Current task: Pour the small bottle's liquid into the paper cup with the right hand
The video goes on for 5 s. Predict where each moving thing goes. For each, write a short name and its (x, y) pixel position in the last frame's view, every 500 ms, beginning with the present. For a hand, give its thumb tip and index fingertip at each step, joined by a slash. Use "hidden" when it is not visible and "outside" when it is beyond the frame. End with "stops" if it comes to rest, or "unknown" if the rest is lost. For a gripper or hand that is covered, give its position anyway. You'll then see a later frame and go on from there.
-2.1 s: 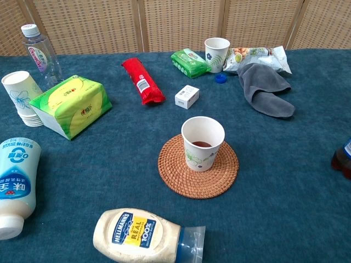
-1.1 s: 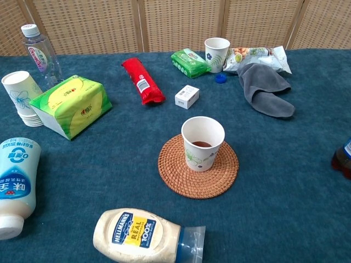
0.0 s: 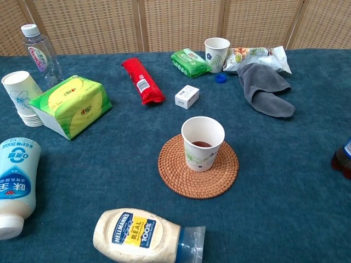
small cola bottle with blue label: (344, 157) (344, 157) (344, 157) (344, 157) (344, 157) (344, 157) (344, 156) (346, 161) (347, 161) (345, 136) (330, 108)
five-fingered robot hand: outside outside outside outside outside (350, 156)/(350, 101) (342, 155)/(346, 101) (345, 151)/(346, 106) (345, 135)/(346, 113) (330, 116)/(329, 100) (298, 111)/(291, 91)

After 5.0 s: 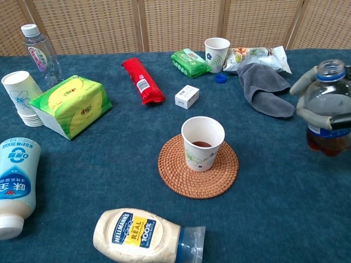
small cola bottle with blue label: (330, 108) (292, 113) (261, 110) (250, 109) (247, 110) (252, 111) (251, 113) (249, 113) (248, 113) stops
five-fingered robot hand: (298, 111)/(291, 91) (260, 122)/(251, 102) (233, 122)/(225, 103) (225, 122)/(217, 102) (226, 125)/(217, 100) (231, 125)/(220, 100) (232, 128)/(219, 101) (234, 130)/(218, 104) (238, 130)/(218, 104) (240, 129)/(217, 103) (241, 129)/(216, 104)

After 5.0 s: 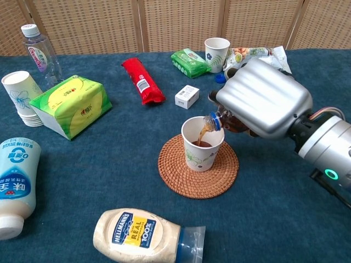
small cola bottle with blue label: (246, 111) (248, 111) (247, 107) (269, 87) (314, 70) (339, 77) (342, 99) (347, 109) (347, 118) (348, 121) (347, 122)
five-fingered robot hand: (241, 129)/(216, 104) (241, 128)/(217, 102) (233, 122)/(216, 95) (244, 98)/(235, 74) (281, 73)/(280, 55) (314, 70)/(316, 52) (325, 82)/(327, 66) (343, 82)/(346, 67) (345, 91)/(348, 79) (347, 92)/(350, 81) (345, 93)/(349, 82)

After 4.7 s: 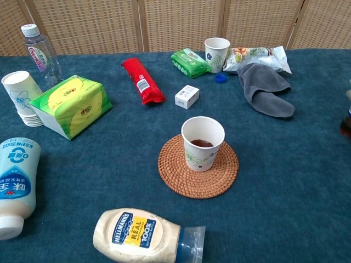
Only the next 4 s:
five-fingered robot hand: (347, 93)/(350, 82) (344, 93)/(348, 82) (346, 95)/(349, 72) (343, 100)/(348, 76) (336, 108)/(350, 82) outside outside outside outside

